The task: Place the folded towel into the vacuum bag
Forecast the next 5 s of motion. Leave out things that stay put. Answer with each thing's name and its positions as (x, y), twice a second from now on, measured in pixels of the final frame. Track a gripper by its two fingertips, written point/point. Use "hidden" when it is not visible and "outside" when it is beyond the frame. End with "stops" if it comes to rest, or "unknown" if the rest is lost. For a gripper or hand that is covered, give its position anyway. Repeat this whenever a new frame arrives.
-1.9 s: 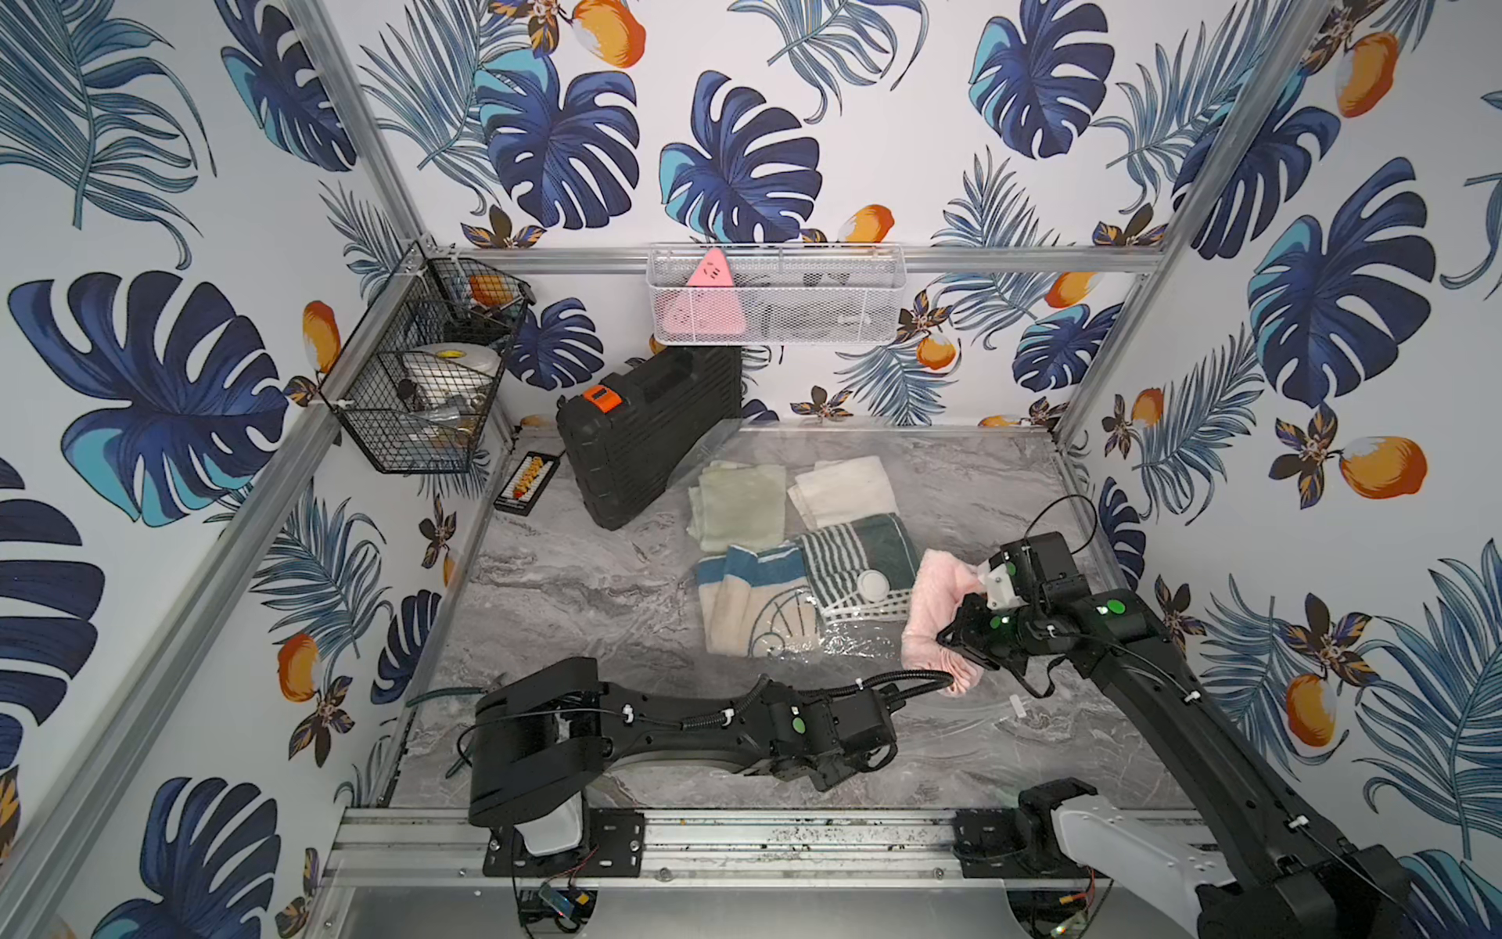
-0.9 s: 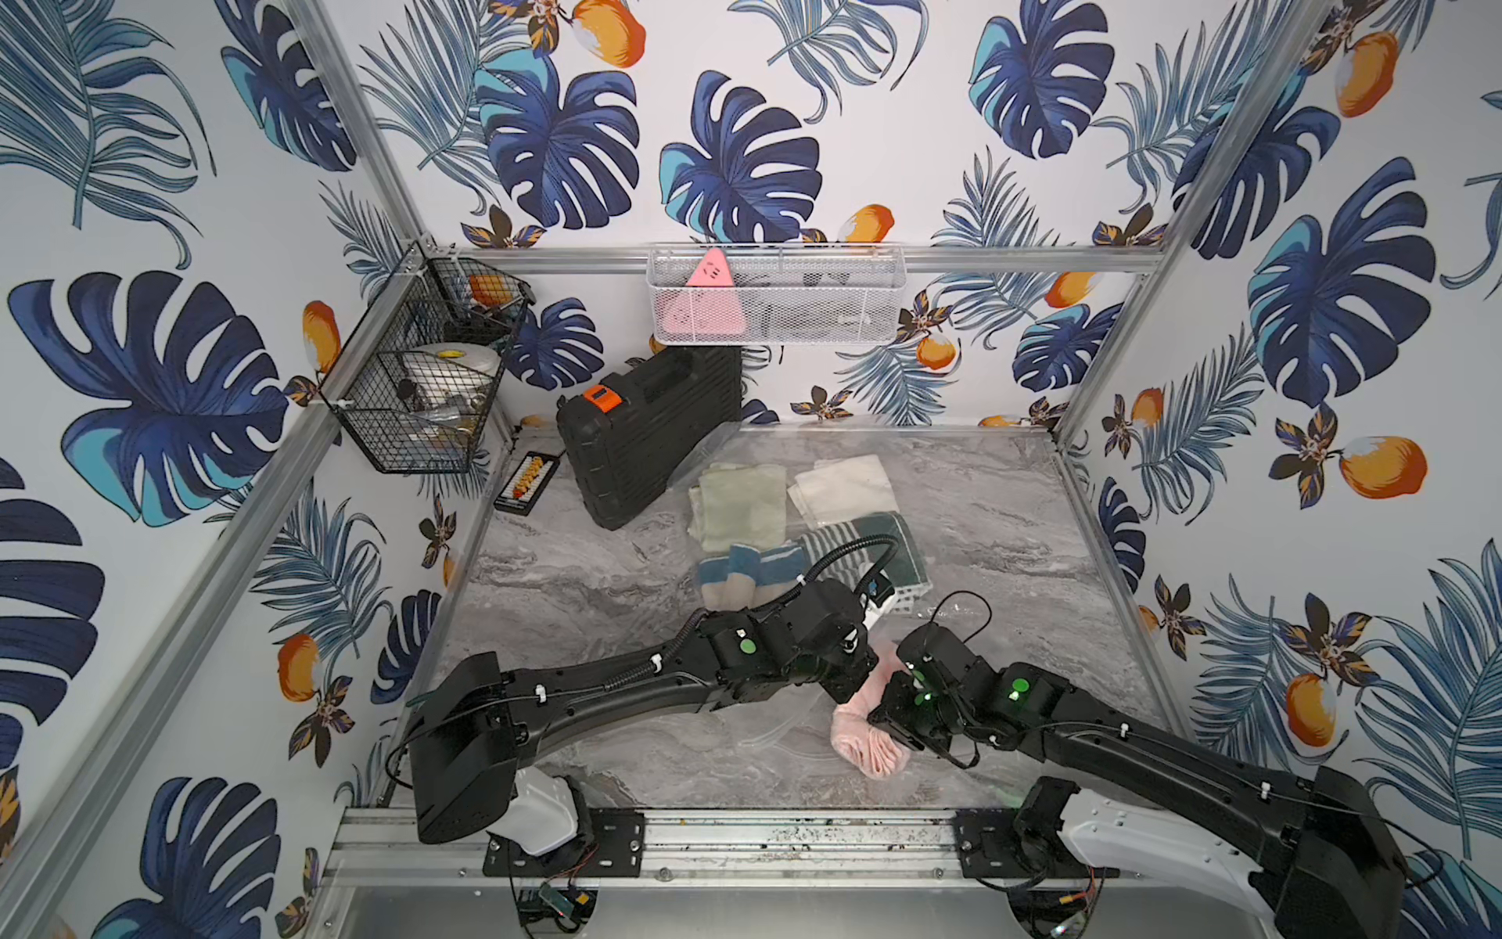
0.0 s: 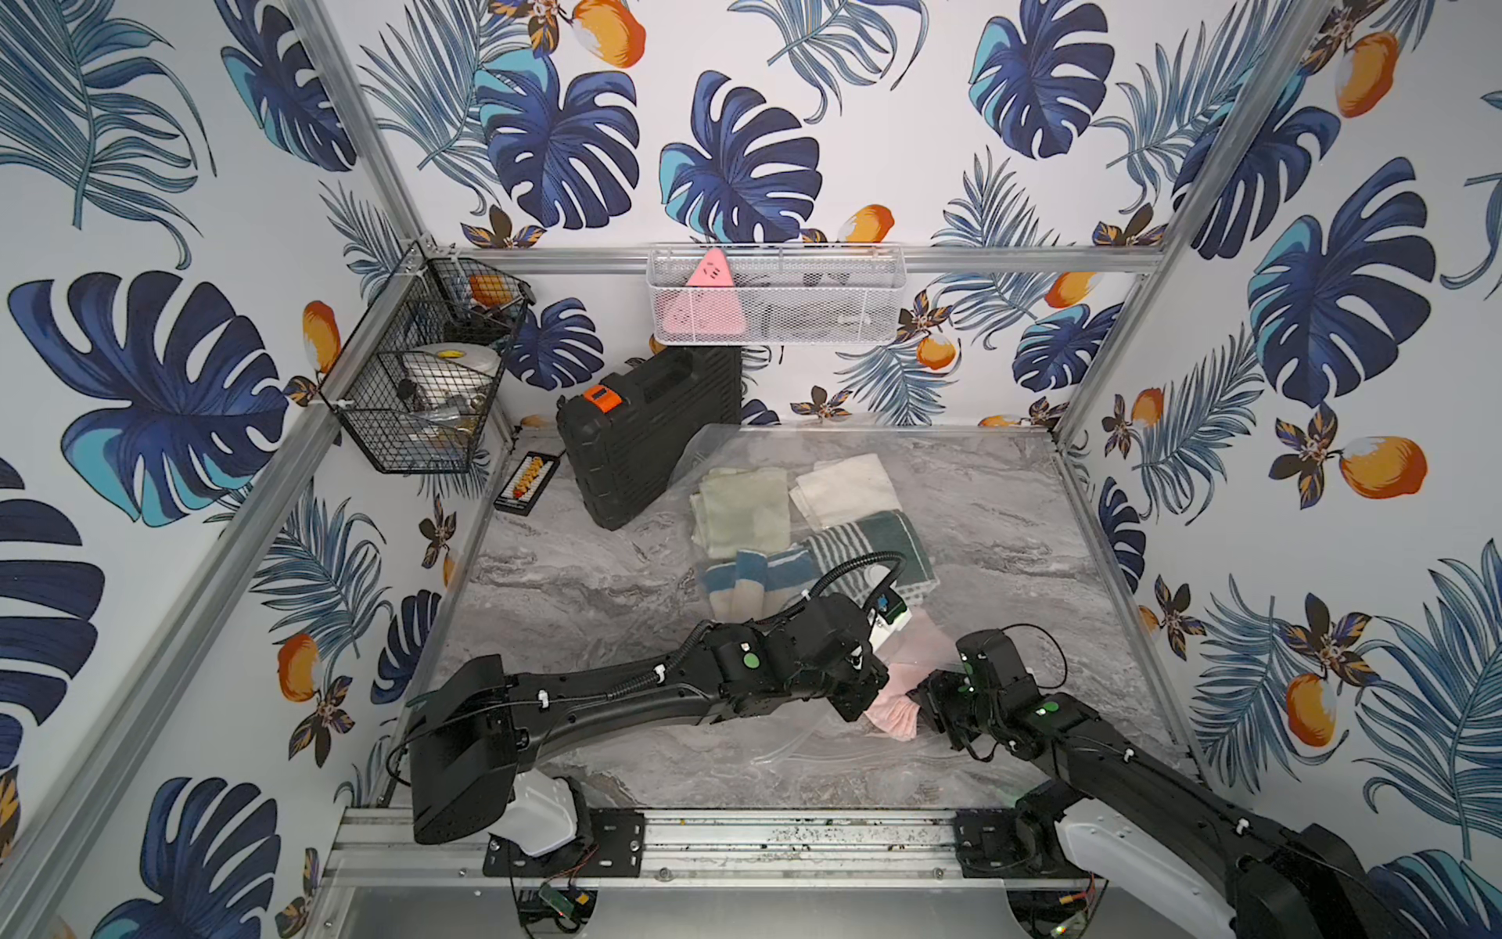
pink folded towel: (908, 674) (925, 659) (939, 661) (937, 655) (940, 654) stops
clear vacuum bag with towels: (826, 592) (846, 598) (868, 604) (873, 604) stops
robot's left gripper: (884, 672)/(886, 673) (897, 695)/(898, 697) (903, 695)/(904, 696) (869, 669)/(884, 683) (848, 654)/(856, 657) (813, 647)/(818, 647) (827, 631)/(841, 633) (865, 665)/(879, 671) (845, 677)/(861, 685) (819, 733)/(845, 767) (784, 741)/(814, 793)
robot's right gripper: (910, 694)/(912, 700) (928, 670)/(928, 674) (949, 678)/(949, 682) (948, 668)/(948, 673) (952, 677)/(953, 683) (958, 687)/(957, 693) (939, 648)/(948, 685) (938, 648)/(970, 677) (942, 629)/(985, 651) (916, 646)/(954, 668) (915, 648)/(946, 677)

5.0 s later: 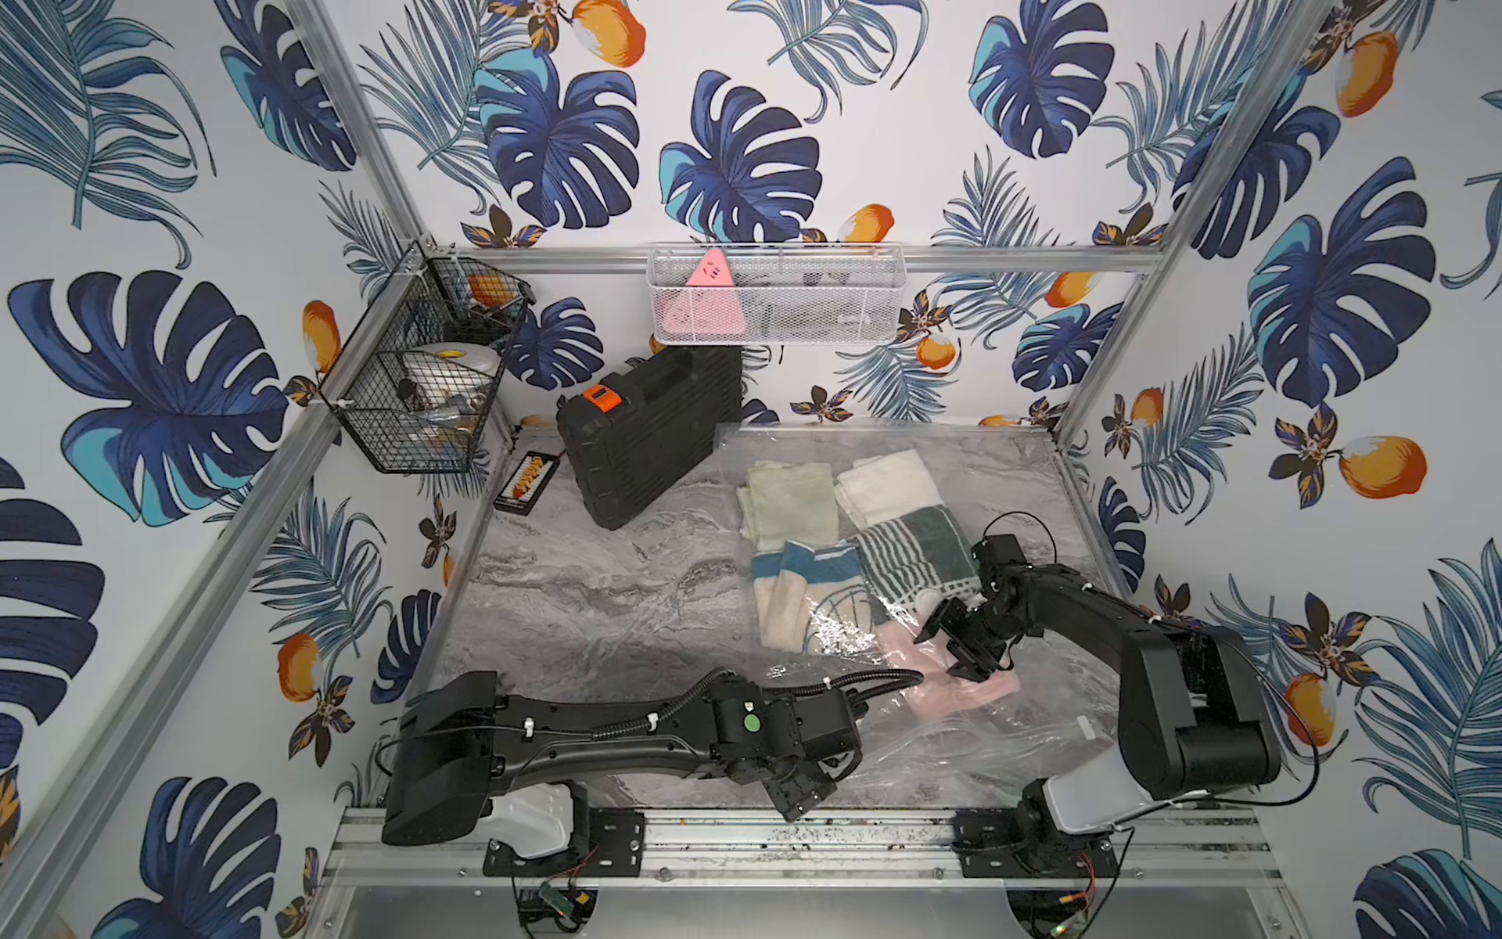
pink folded towel: (946, 664) (946, 664) (944, 663) (914, 650) (884, 636) (862, 629) (847, 625) (846, 626) (870, 577) (893, 528) (883, 574)
clear vacuum bag with towels: (880, 610) (880, 610) (879, 609) (869, 591) (858, 573) (846, 566) (838, 564) (836, 564) (845, 533) (853, 502) (849, 525)
robot's left gripper: (784, 741)/(814, 793) (795, 750)/(811, 811) (793, 745)/(796, 777) (787, 655)/(788, 657) (731, 555)/(733, 556) (715, 524)/(716, 524) (712, 519)/(713, 520) (704, 517)/(706, 518) (689, 491)/(691, 492) (709, 448)/(711, 449) (706, 508)/(708, 509)
robot's right gripper: (915, 648)/(946, 677) (914, 647)/(945, 677) (915, 645)/(944, 676) (935, 550)/(968, 572) (945, 572)/(989, 570) (912, 688)/(936, 642) (898, 753)/(906, 699) (895, 725)/(900, 704) (947, 591)/(952, 586) (1030, 460)/(1036, 458) (1010, 515)/(1016, 514)

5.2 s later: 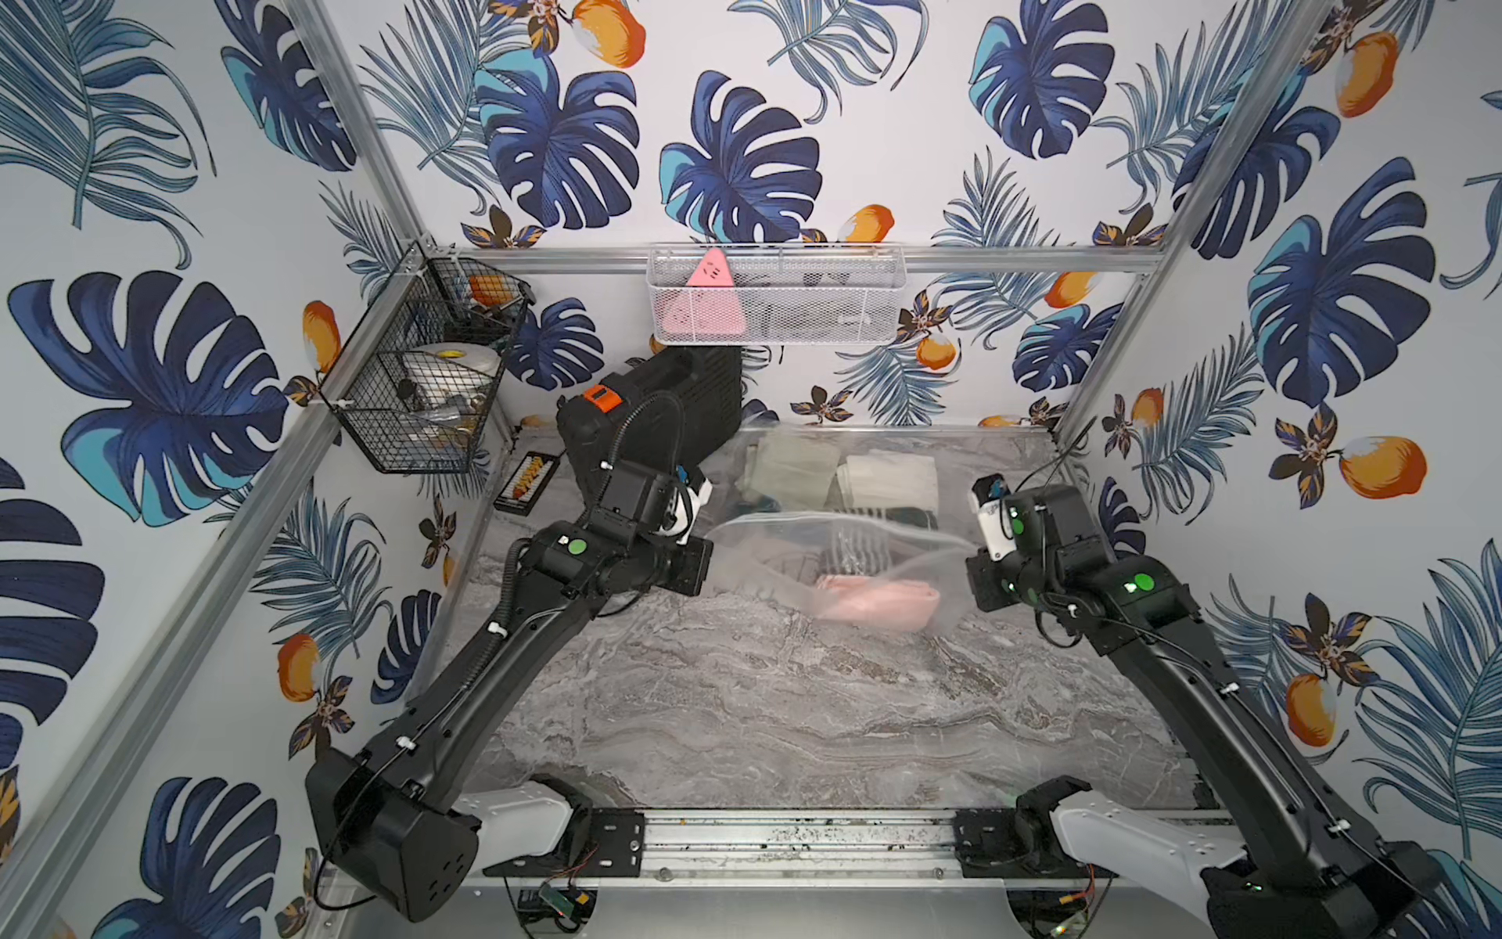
pink folded towel: (875, 601) (871, 620) (864, 640) (861, 648) (861, 646) (859, 631) stops
clear vacuum bag with towels: (845, 540) (842, 552) (827, 594) (821, 610) (821, 608) stops
robot's left gripper: (705, 561)/(707, 562) (699, 555)/(713, 558) (740, 528)/(762, 535) (800, 624)/(817, 632) (810, 630)/(827, 637) (817, 615)/(836, 624) (858, 675)/(876, 694) (899, 719)/(911, 757) (900, 756)/(904, 815) (903, 718)/(907, 768) (913, 700)/(916, 712)
robot's right gripper: (979, 563)/(984, 562) (971, 589)/(976, 587) (929, 587)/(952, 577) (883, 644)/(905, 650) (865, 648)/(885, 657) (872, 610)/(905, 624) (939, 670)/(984, 696) (930, 711)/(967, 747) (926, 699)/(932, 708) (924, 687)/(929, 696) (926, 668)/(934, 683)

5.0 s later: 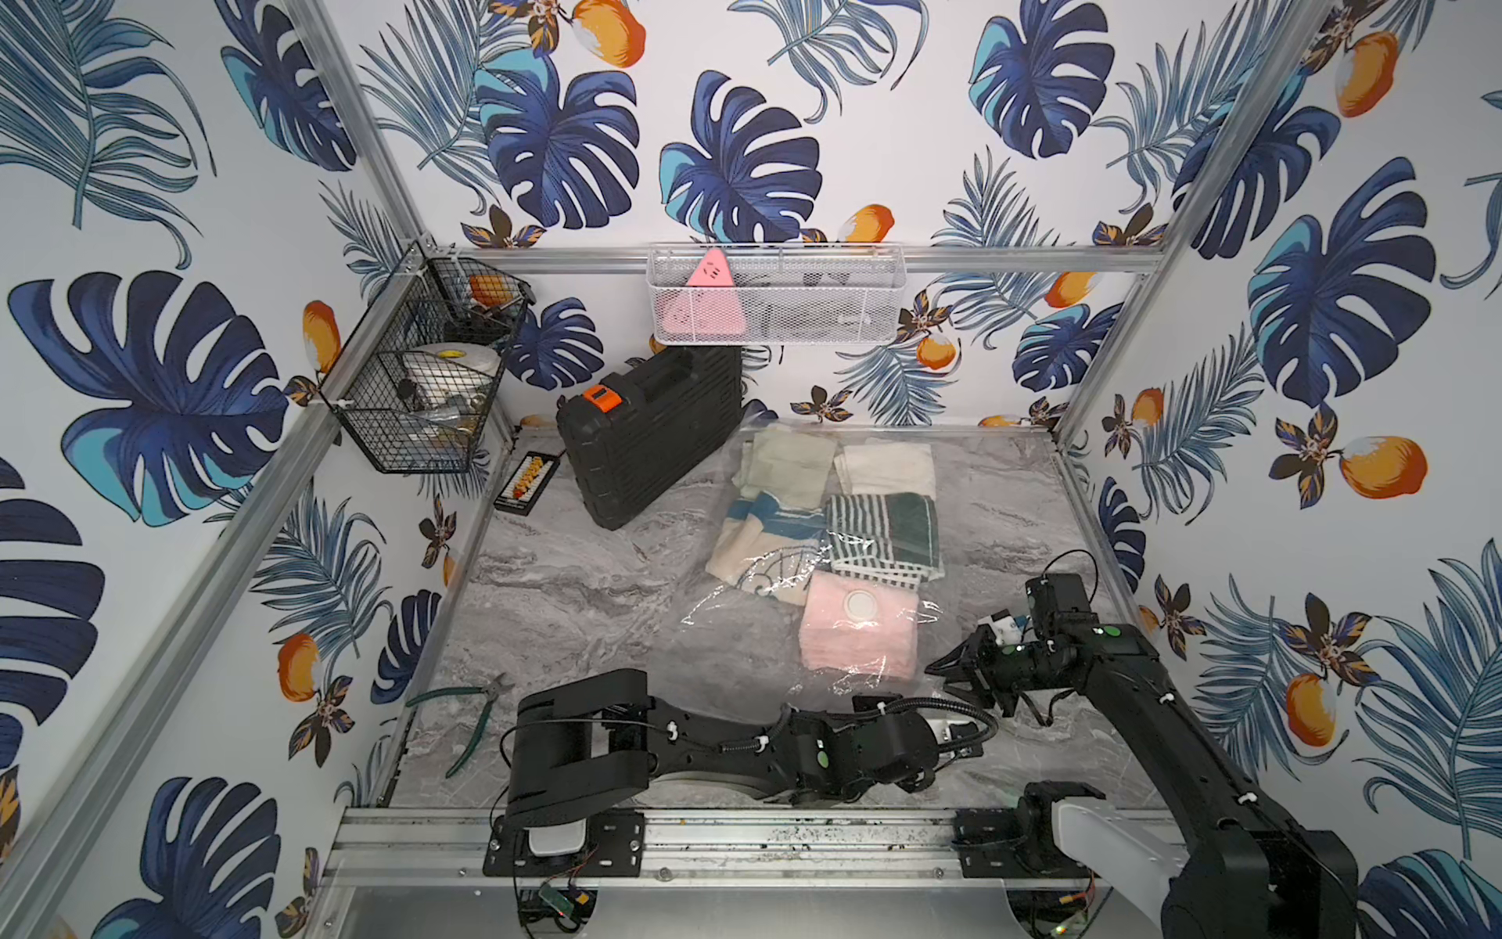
robot's left gripper: (913, 700)/(916, 716) (894, 610)/(895, 611) (875, 600)/(876, 600) (890, 637)/(890, 638) (894, 644)/(895, 645) (884, 646)/(887, 650) (871, 619)/(885, 644) (895, 626)/(902, 645) (903, 629)/(909, 650) (909, 640)/(911, 648) (906, 650)/(906, 652)
robot's right gripper: (926, 670)/(933, 683) (964, 611)/(992, 622) (927, 631)/(955, 610) (925, 633)/(944, 610) (921, 624)/(927, 617) (915, 628)/(916, 627) (911, 643)/(911, 642) (913, 646)/(914, 645) (914, 648)/(915, 647) (920, 652)/(921, 651) (927, 654)/(928, 653)

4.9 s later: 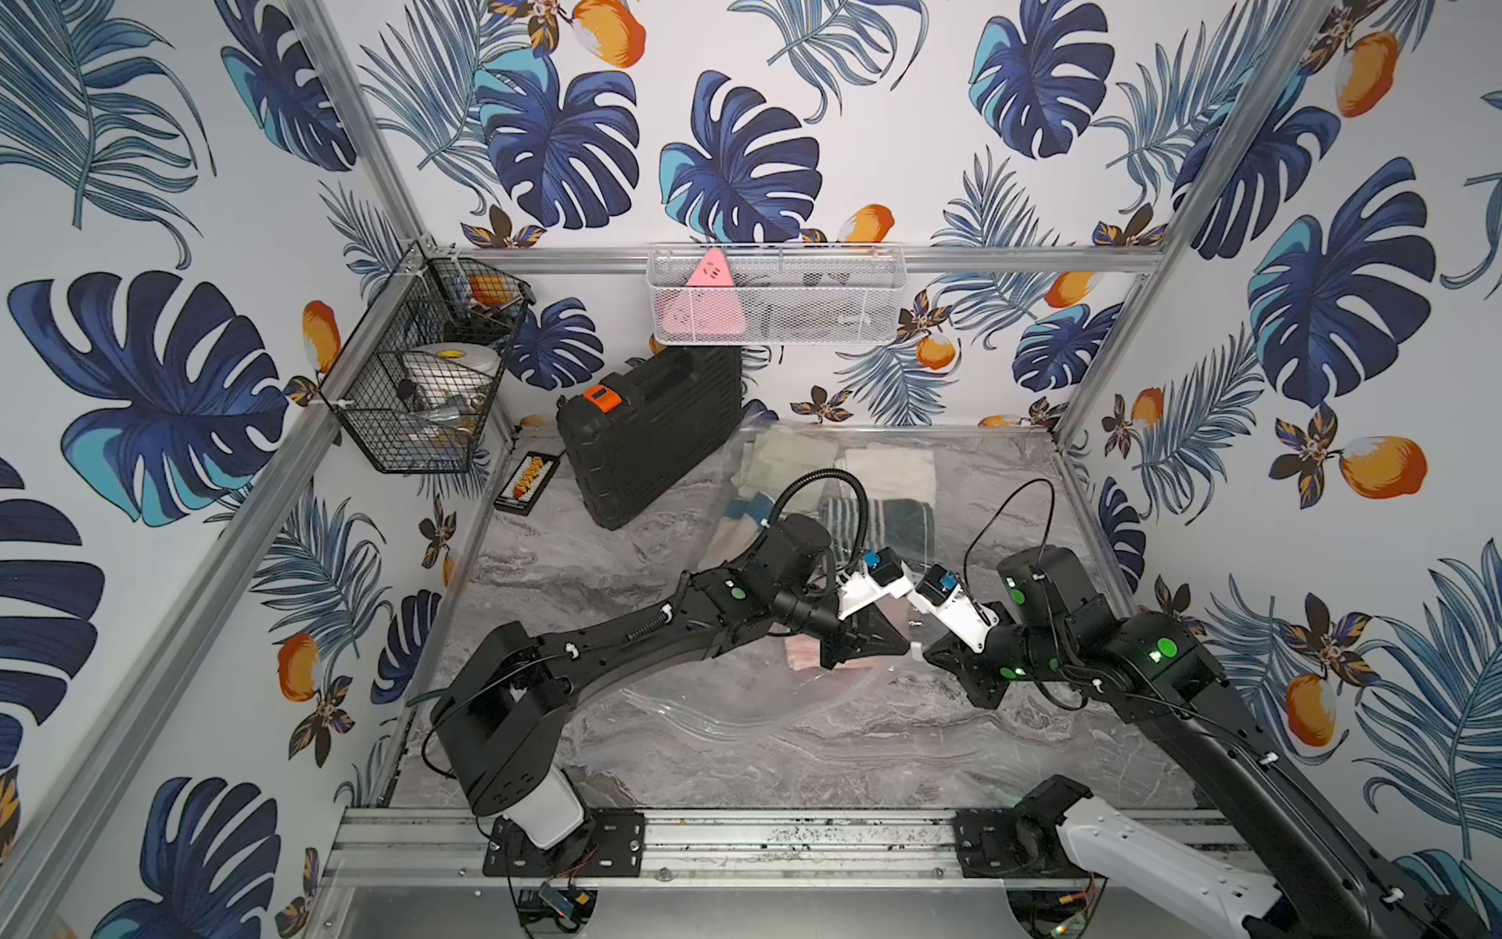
robot's left gripper: (906, 650)/(906, 651) (901, 649)/(902, 650) (900, 644)/(903, 672) (918, 640)/(920, 659) (911, 650)/(912, 655) (906, 647)/(906, 653) (906, 659)/(908, 664) (913, 657)/(915, 663) (910, 651)/(911, 658) (886, 652)/(888, 658) (865, 656)/(870, 673)
robot's right gripper: (927, 655)/(928, 654) (922, 650)/(923, 649) (918, 647)/(918, 646) (921, 651)/(922, 650) (916, 651)/(917, 651) (919, 648)/(920, 647) (906, 654)/(909, 650) (916, 646)/(917, 645) (929, 627)/(929, 626) (944, 589)/(945, 588) (934, 568)/(935, 568)

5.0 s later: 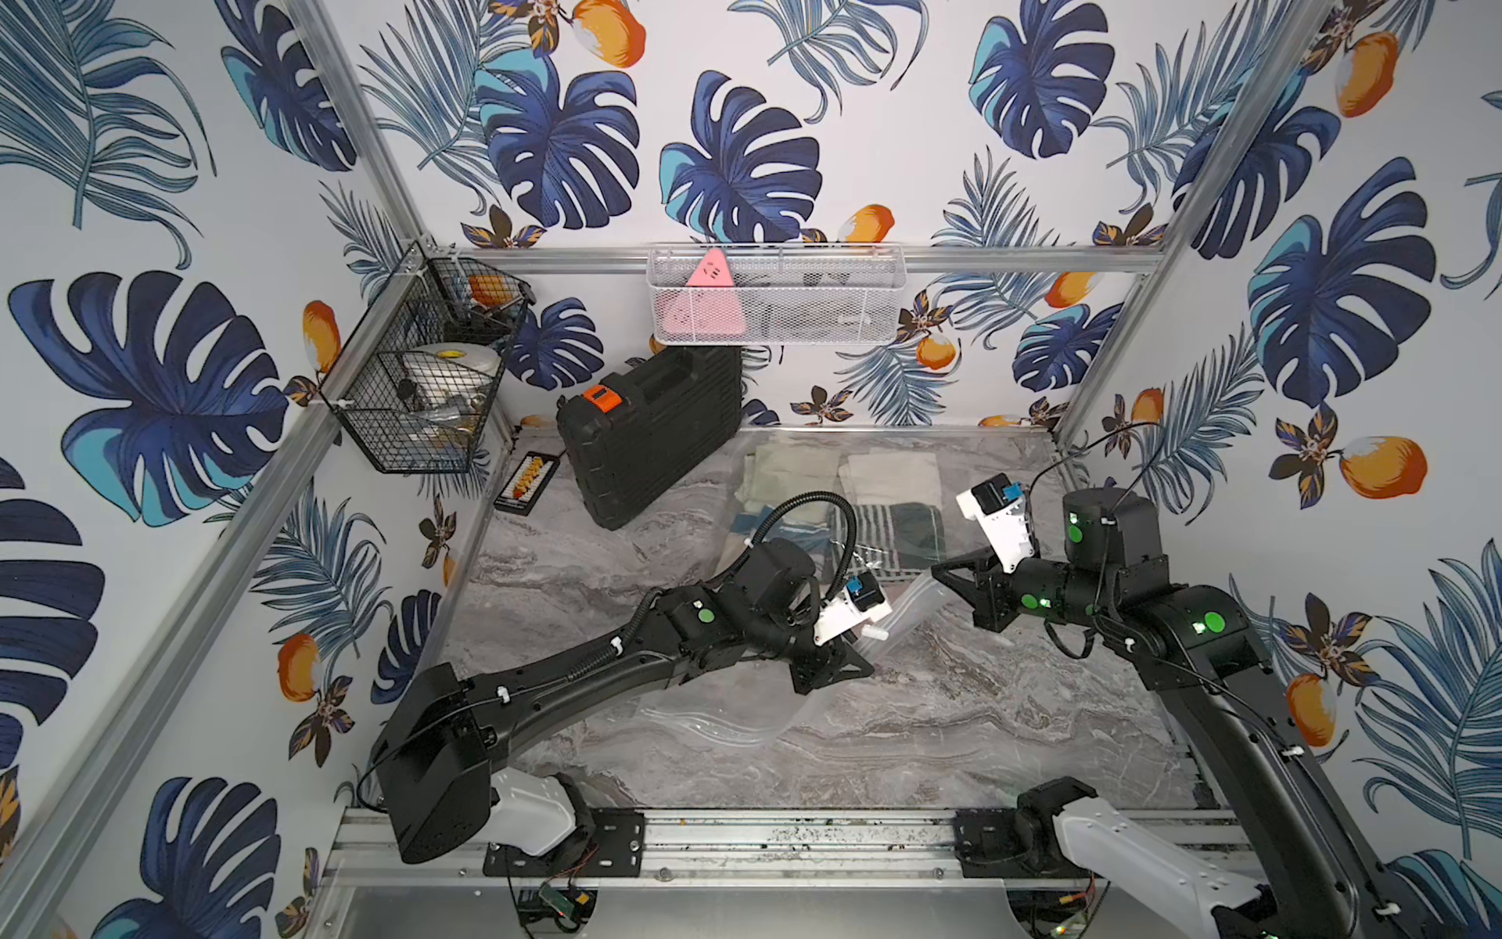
pink folded towel: (864, 620) (871, 615) (873, 615) (878, 613) (878, 613) (878, 613) (881, 613) (882, 615) (882, 624) (887, 630) (906, 624)
clear vacuum bag with towels: (829, 580) (831, 573) (831, 568) (833, 563) (833, 563) (833, 563) (836, 563) (839, 564) (843, 567) (849, 569) (861, 570)
robot's left gripper: (866, 656)/(872, 673) (846, 635)/(846, 637) (844, 642)/(845, 643) (858, 618)/(865, 652) (878, 601)/(882, 620) (883, 613)/(884, 616) (879, 602)/(880, 606) (860, 614)/(860, 619) (843, 616)/(845, 620) (820, 632)/(821, 635) (805, 632)/(807, 636)
robot's right gripper: (933, 569)/(934, 569) (927, 585)/(928, 584) (913, 619)/(915, 617) (922, 605)/(923, 604) (922, 606)/(923, 604) (922, 605)/(923, 604) (932, 587)/(933, 586) (947, 572)/(948, 572) (962, 553)/(963, 553) (970, 557)/(971, 557) (993, 542)/(994, 542)

